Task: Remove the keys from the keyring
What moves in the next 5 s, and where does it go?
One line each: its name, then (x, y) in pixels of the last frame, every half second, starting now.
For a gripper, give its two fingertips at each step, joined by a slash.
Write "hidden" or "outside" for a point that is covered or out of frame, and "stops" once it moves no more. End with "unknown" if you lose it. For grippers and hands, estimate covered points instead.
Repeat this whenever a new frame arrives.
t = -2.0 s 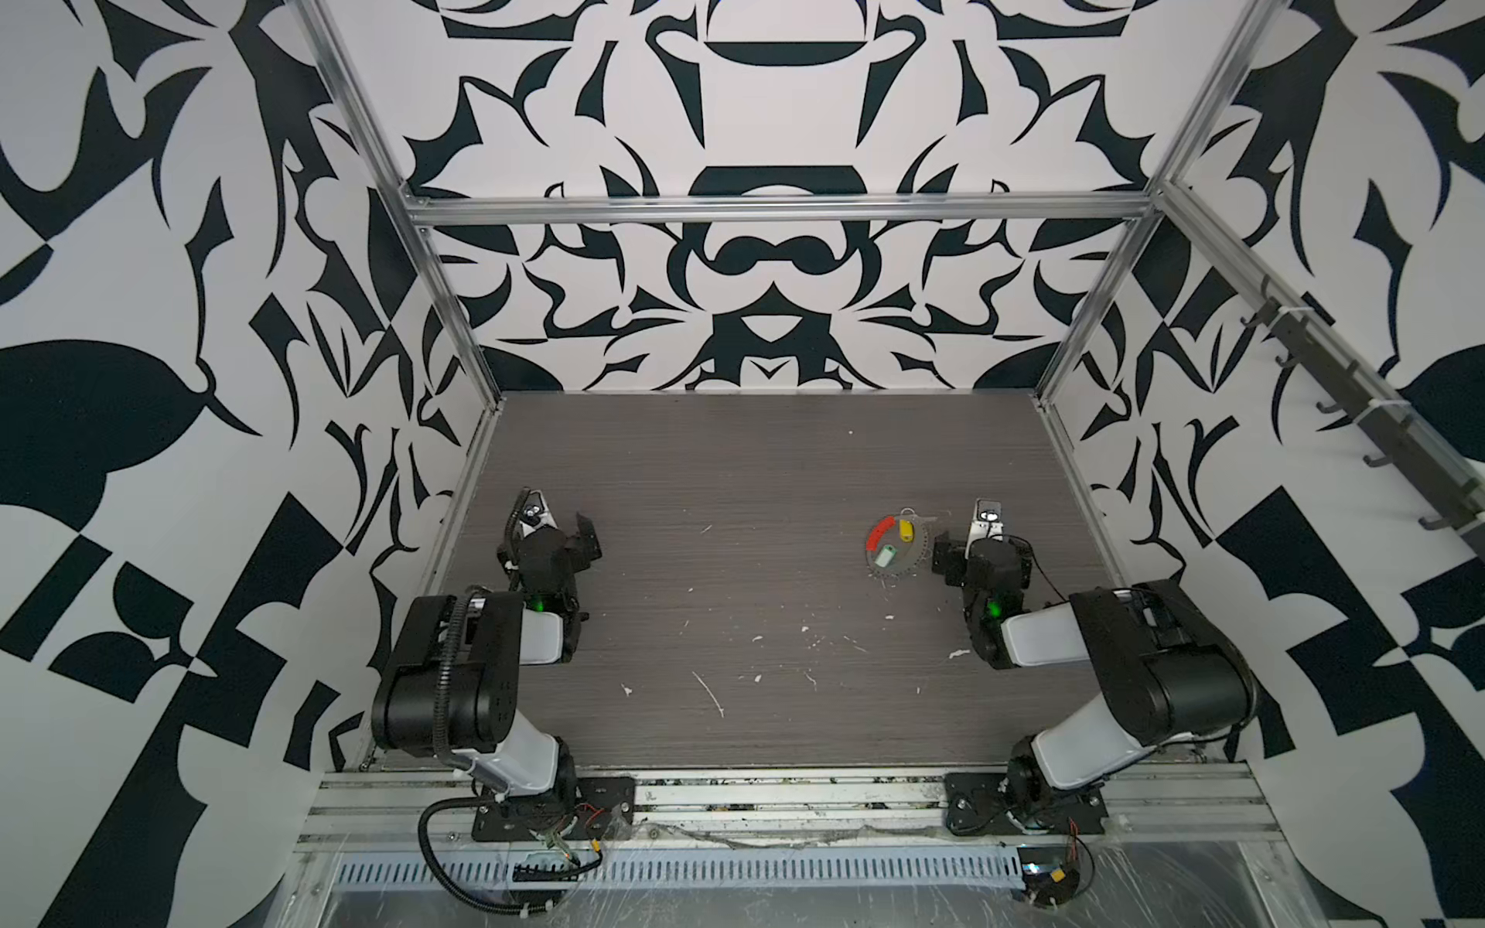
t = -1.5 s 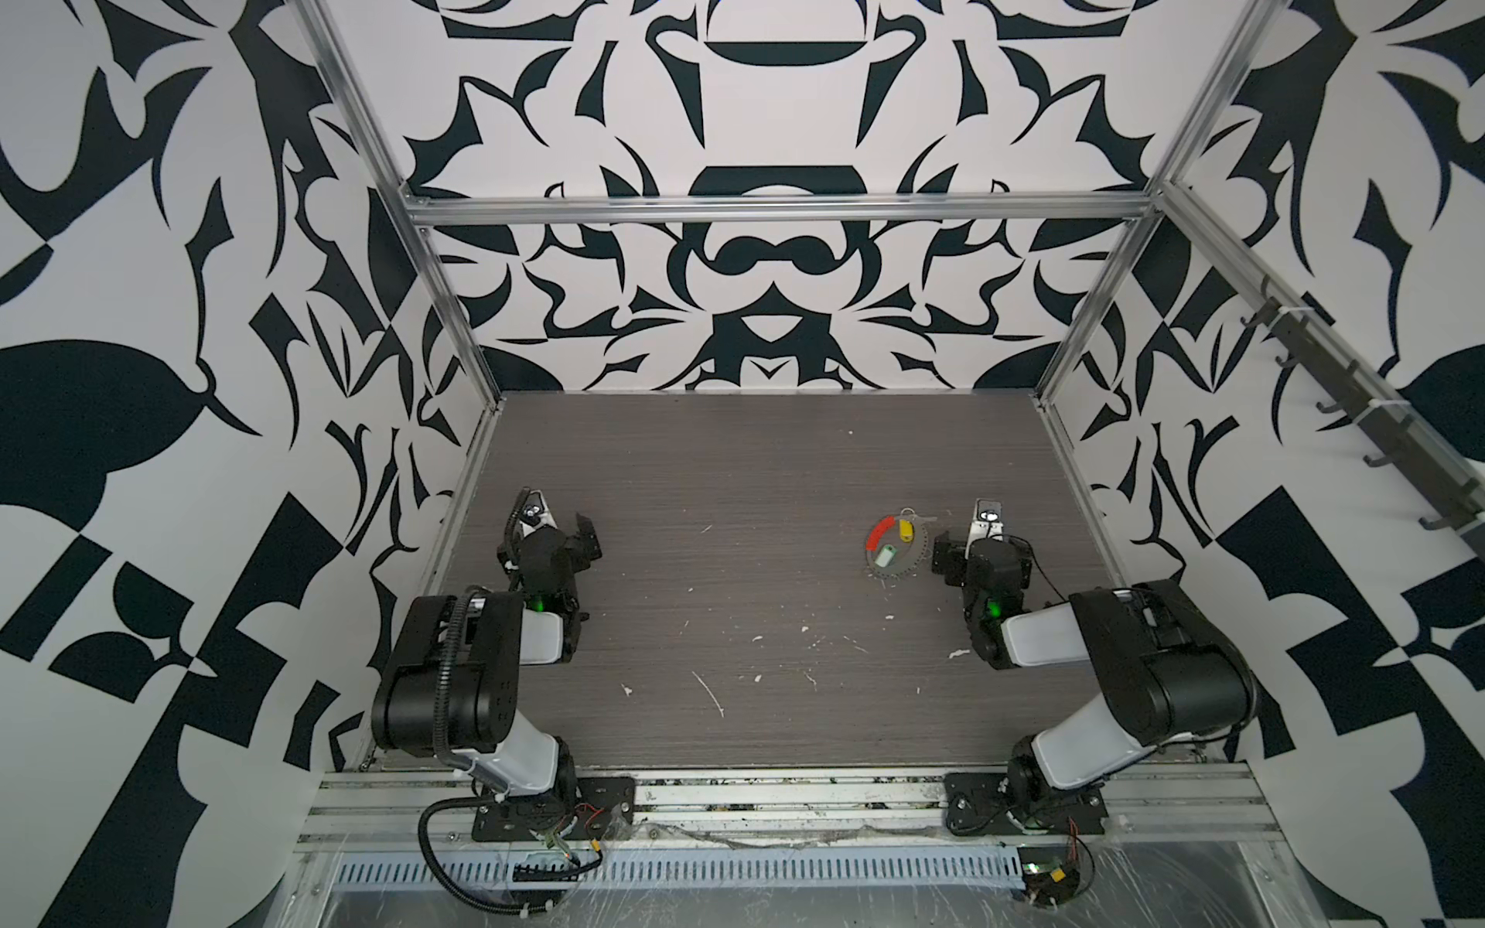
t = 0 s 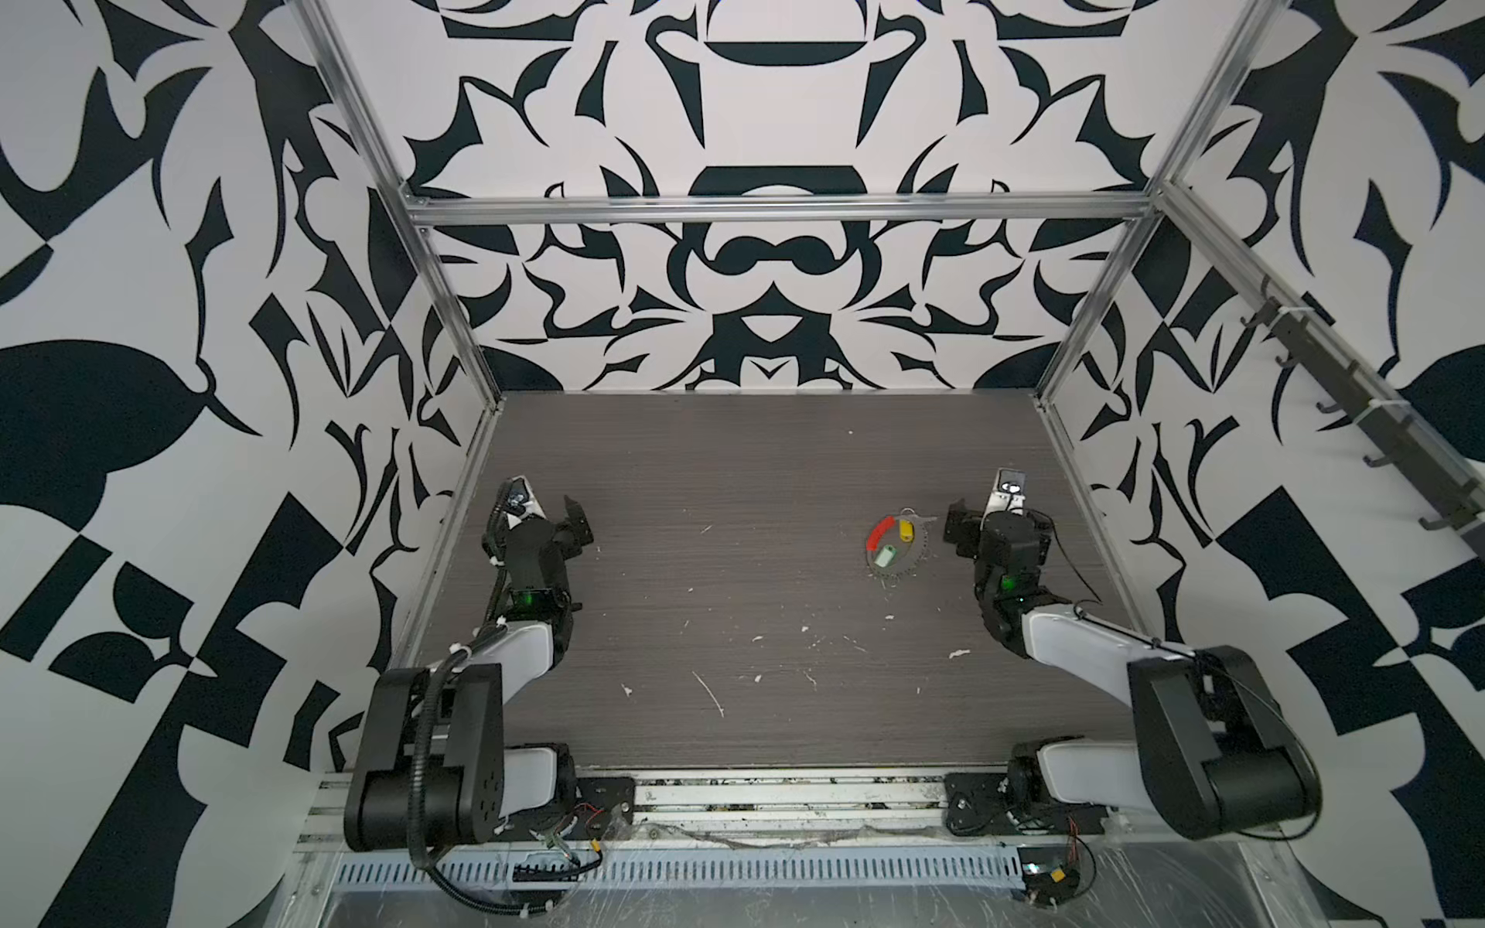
large metal keyring with red grip and tagged keys: (896, 545) (896, 545) (896, 545) (894, 545) (890, 543) (884, 537) (879, 537) (843, 520) (819, 517) (814, 525) (809, 533)
robot's left gripper: (503, 519)/(563, 498) (478, 531)/(508, 480) (553, 497)/(573, 457) (649, 532)/(682, 501) (655, 533)/(688, 504) (656, 531)/(689, 503) (667, 528)/(699, 502) (703, 524)/(726, 507) (740, 516)/(759, 507) (739, 500)/(758, 494) (741, 509)/(768, 512)
robot's right gripper: (964, 503)/(1027, 514) (980, 494)/(1029, 525) (899, 529)/(933, 539) (872, 524)/(902, 532) (866, 525)/(890, 532) (866, 524)/(875, 526) (864, 516)/(872, 518) (830, 503)/(837, 504) (809, 509)/(813, 509) (799, 521)/(802, 521) (800, 527)/(803, 526)

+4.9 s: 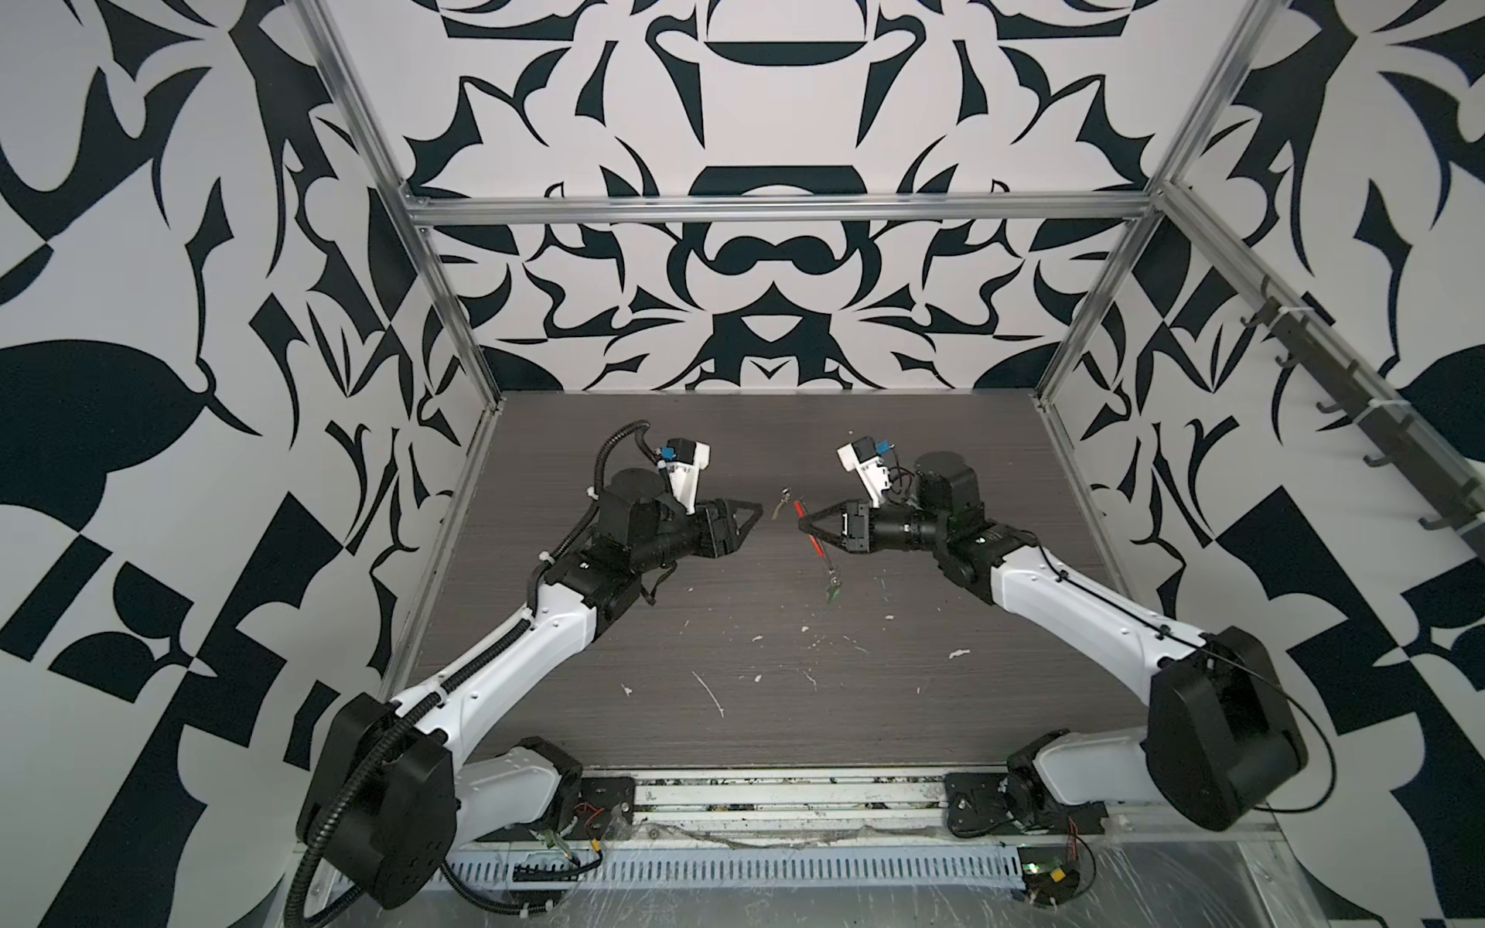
large metal keyring with red grip and tagged keys: (810, 531) (805, 538) (803, 531) (803, 520) (793, 514) (788, 515) (790, 511) (780, 510) (766, 512) stops
robot's left gripper: (736, 508)/(761, 509) (759, 501)/(782, 500) (757, 503)/(777, 494) (767, 503)/(782, 495) (775, 502)/(784, 496) (778, 498)/(782, 496) (778, 497)/(780, 496) (762, 494)/(764, 493) (741, 495)/(743, 494) stops
robot's right gripper: (800, 525)/(803, 525) (792, 538)/(796, 536) (787, 537)/(794, 533) (785, 531)/(792, 526) (777, 526)/(784, 522) (770, 530)/(777, 525) (768, 531)/(782, 521) (800, 530)/(825, 512) (813, 570)/(825, 558) (797, 580)/(805, 570) (789, 571)/(798, 561)

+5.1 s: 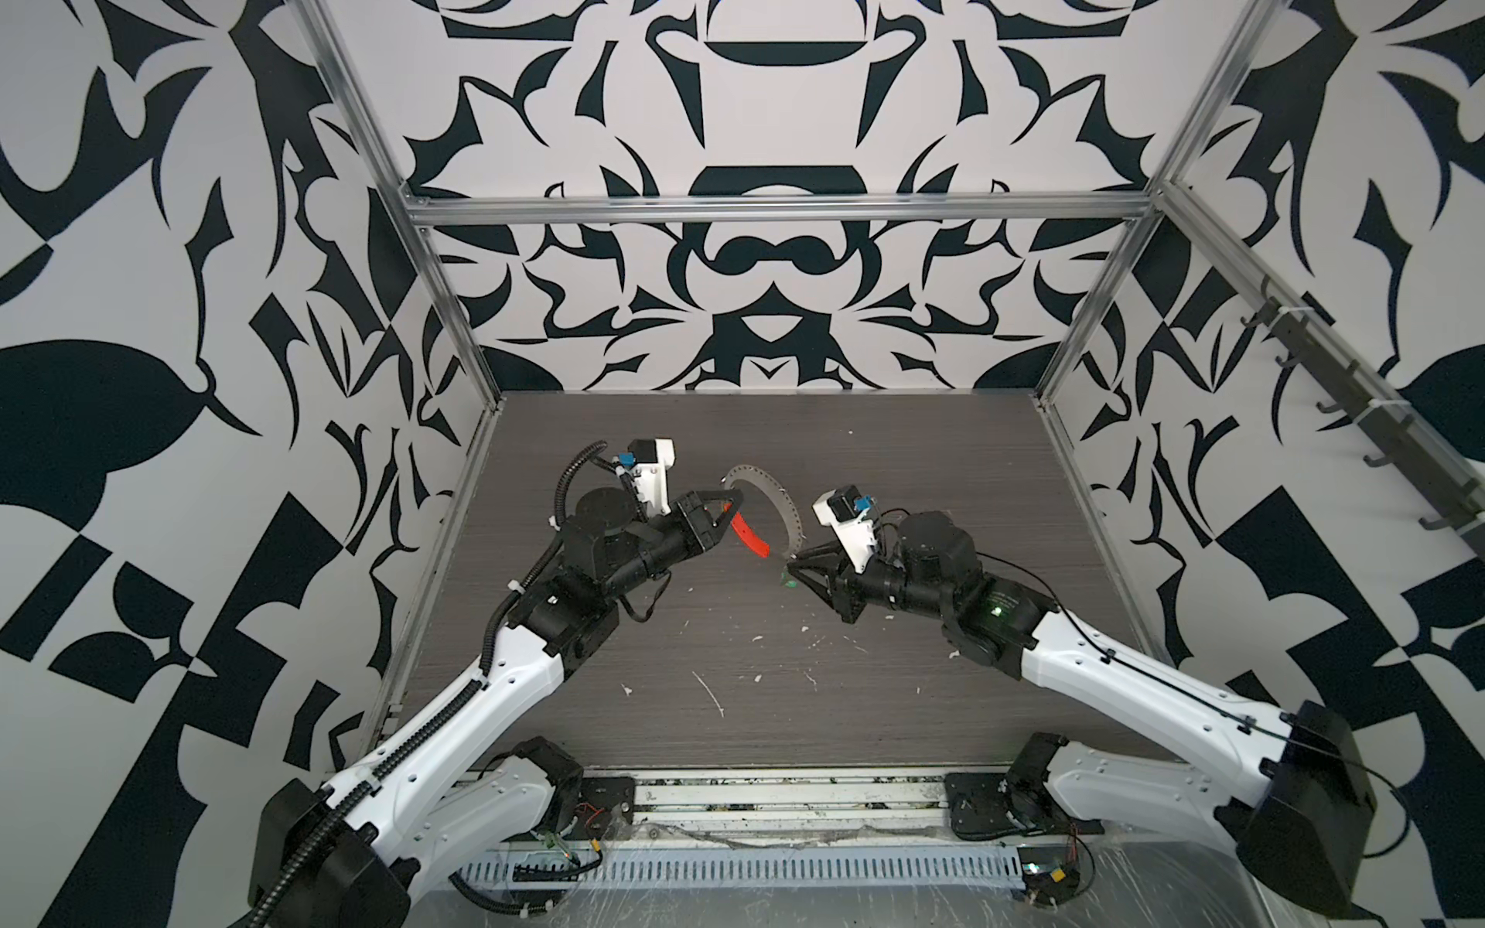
large metal keyring with red grip and tagged keys: (763, 513) (763, 513) (763, 513) (762, 516) (759, 536) (761, 567) (763, 605) (789, 596) (786, 617) (794, 603) (787, 599)
robot's left gripper: (738, 496)/(741, 495) (737, 495)/(740, 494) (737, 495)/(739, 494) (736, 494)/(738, 493) (728, 527)/(735, 522) (707, 546)/(737, 530) (724, 531)/(748, 533) (755, 535)/(764, 546) (779, 549)/(784, 557) (790, 554)/(792, 559) (794, 555)/(795, 555)

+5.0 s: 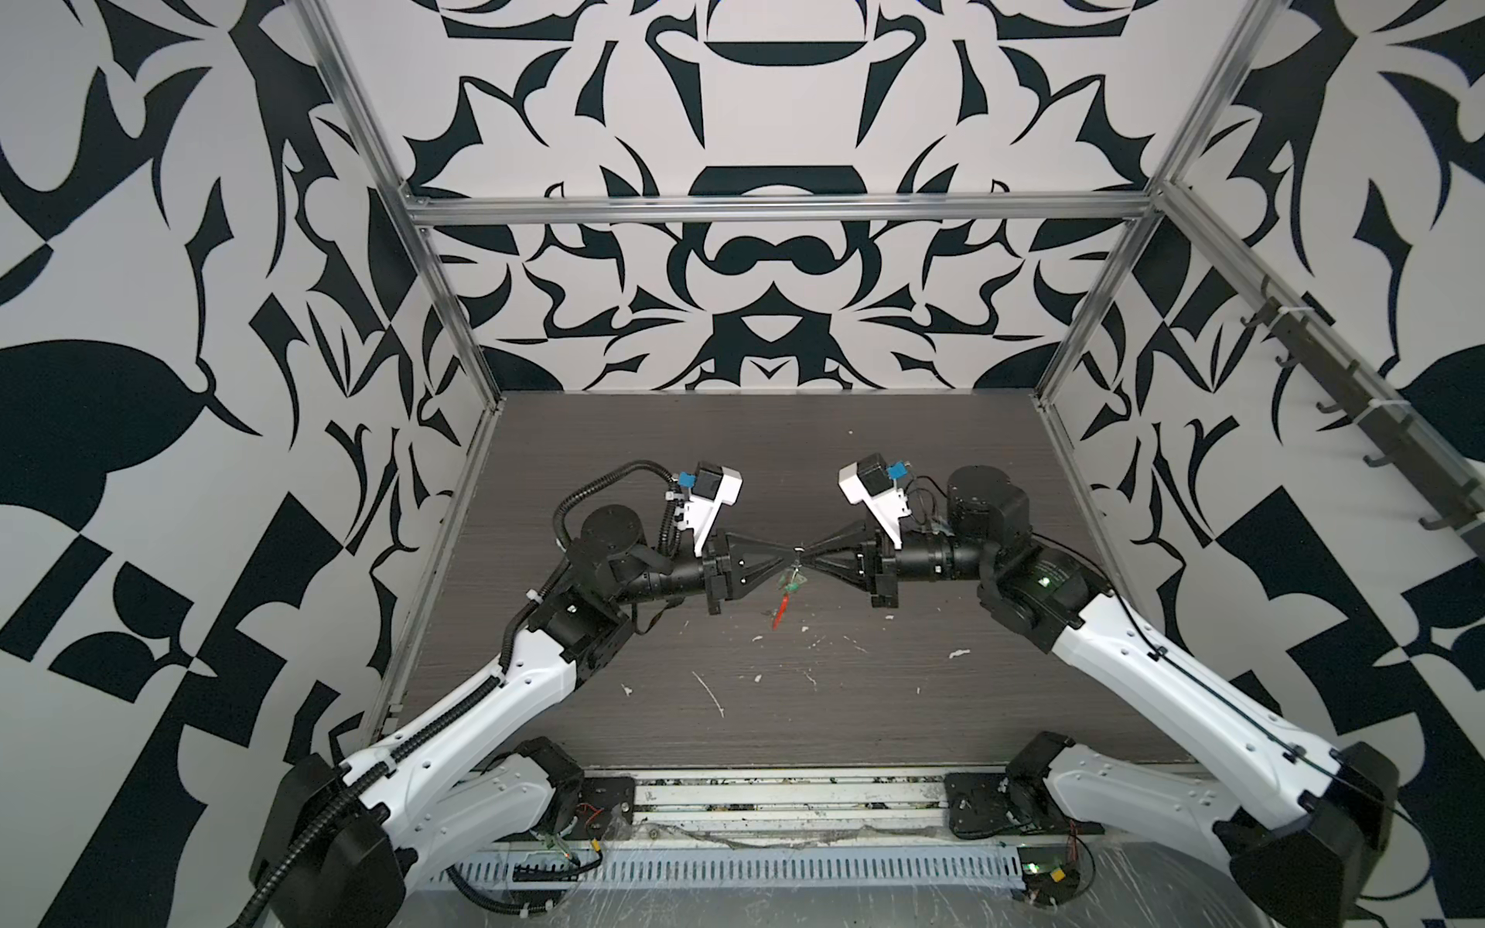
robot's left gripper: (794, 555)/(795, 555) (790, 541)/(790, 541) (783, 528)/(783, 528) (781, 528)/(781, 528) (774, 527)/(782, 542) (784, 546)/(791, 557) (793, 562)/(799, 570) (799, 569)/(801, 572) (786, 555)/(787, 555) (775, 522)/(776, 522) (774, 519)/(774, 519)
robot's right gripper: (801, 558)/(802, 557) (810, 552)/(814, 536) (806, 524)/(807, 514) (793, 531)/(793, 527) (798, 535)/(798, 534) (812, 559)/(812, 558) (810, 571)/(810, 571) (806, 569)/(806, 568) (820, 560)/(825, 539) (805, 517)/(808, 503) (784, 531)/(785, 520)

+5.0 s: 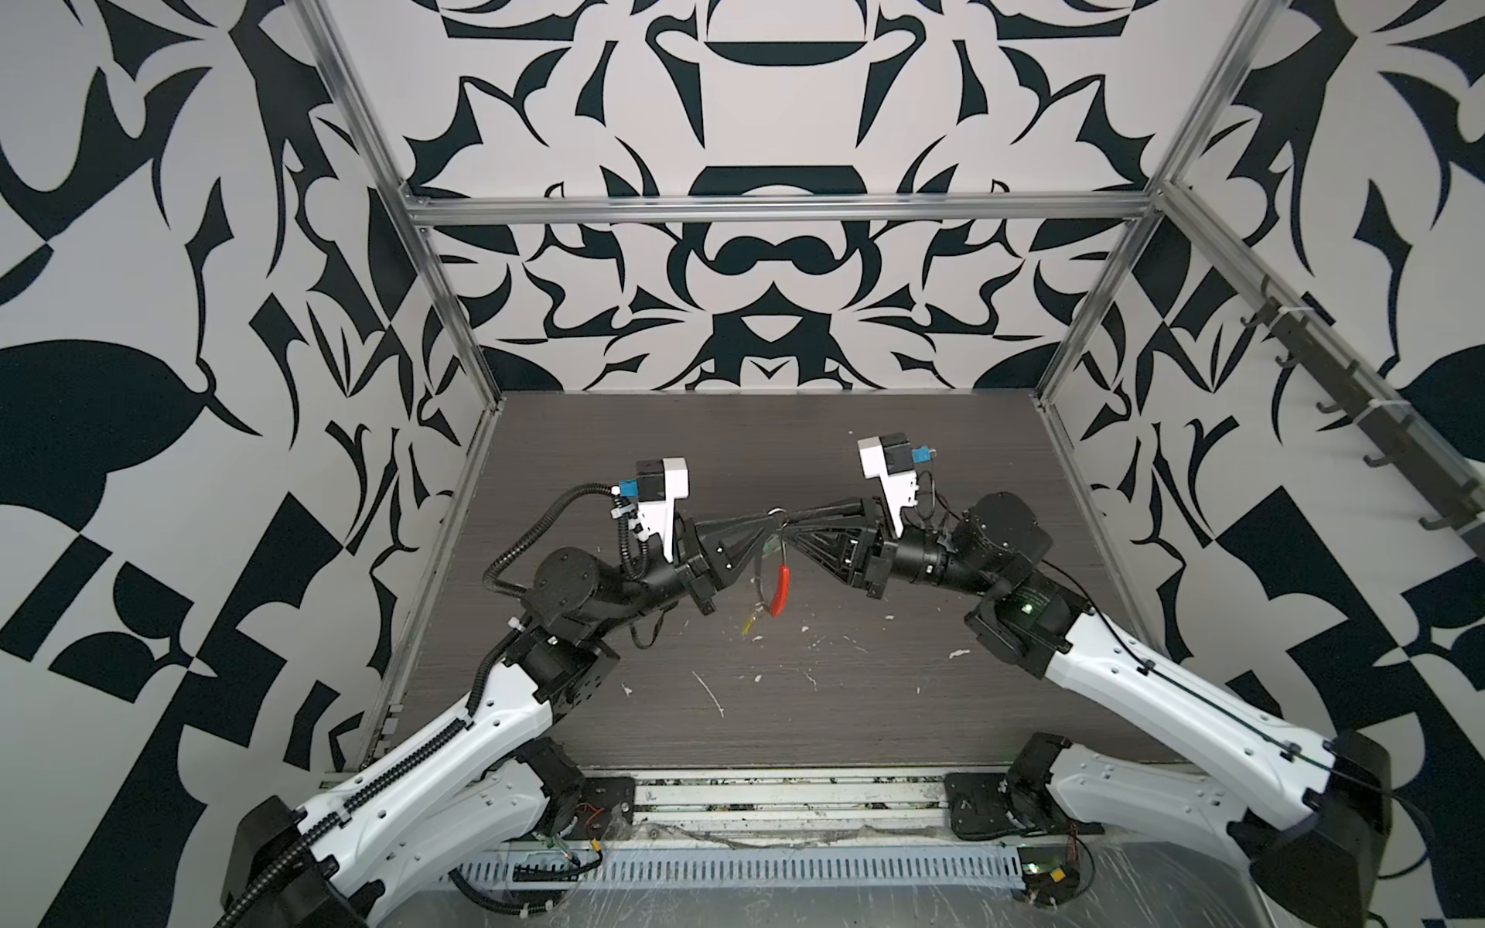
large metal keyring with red grip and tagged keys: (773, 575) (787, 584) (779, 578) (792, 619) (791, 632) (787, 641) (787, 637) (790, 645) (794, 626) (787, 603) (777, 596)
robot's left gripper: (774, 519)/(774, 519) (774, 519)/(774, 519) (767, 514)/(775, 531) (775, 543)/(785, 558) (790, 569)/(796, 578) (788, 574)/(797, 587) (793, 586)/(798, 595) (798, 591)/(798, 591) (787, 577)/(787, 577) (778, 548)/(778, 549) (771, 543)/(771, 544)
robot's right gripper: (784, 531)/(785, 520) (782, 524)/(783, 520) (784, 529)/(784, 529) (808, 568)/(808, 567) (808, 592)/(808, 591) (811, 593)/(811, 592) (805, 593)/(806, 592) (806, 592)/(806, 591) (825, 574)/(831, 553) (806, 544)/(810, 528) (787, 534)/(788, 522)

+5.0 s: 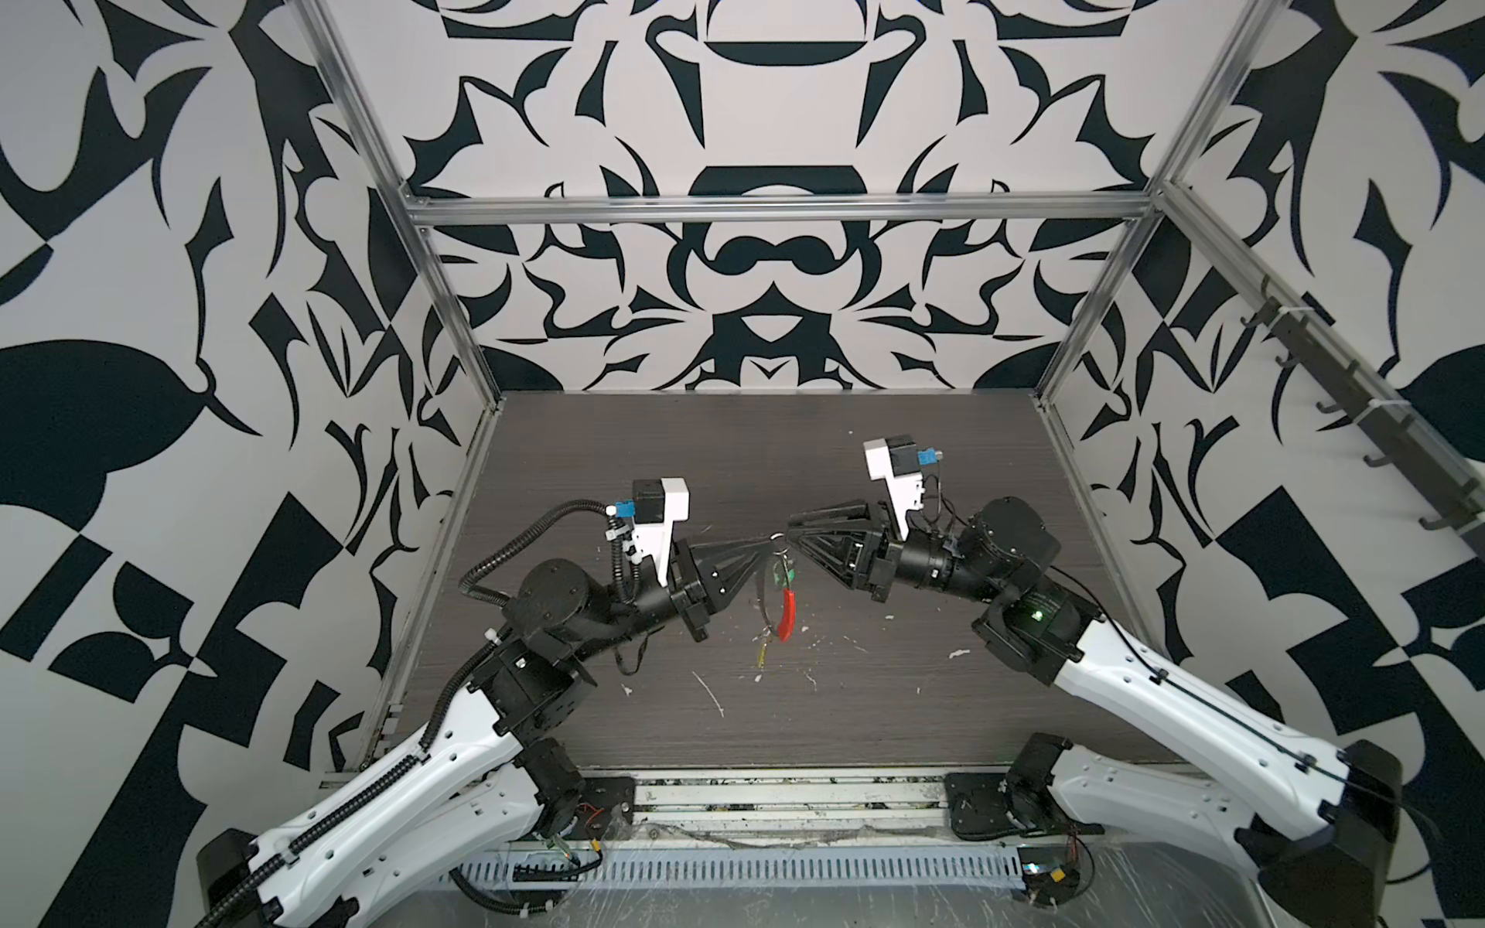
large metal keyring with red grip and tagged keys: (777, 596) (787, 594) (782, 592) (773, 601) (781, 621) (797, 635) (799, 640) (802, 643) (801, 643) (794, 630) (784, 610)
robot's left gripper: (771, 543)/(771, 544) (768, 541)/(768, 541) (766, 538)/(766, 539) (759, 534)/(767, 548) (762, 551)/(772, 567) (772, 567)/(782, 582) (779, 588)/(788, 600) (782, 594)/(789, 603) (786, 601)/(786, 601) (774, 581)/(774, 581) (765, 562)/(766, 563)
robot's right gripper: (787, 534)/(788, 522) (780, 543)/(780, 534) (780, 540)/(780, 539) (778, 553)/(778, 552) (783, 563)/(783, 563) (791, 584)/(791, 583) (795, 598)/(795, 597) (796, 601)/(796, 600) (795, 600)/(795, 599) (813, 594)/(819, 564) (799, 606)/(810, 577)

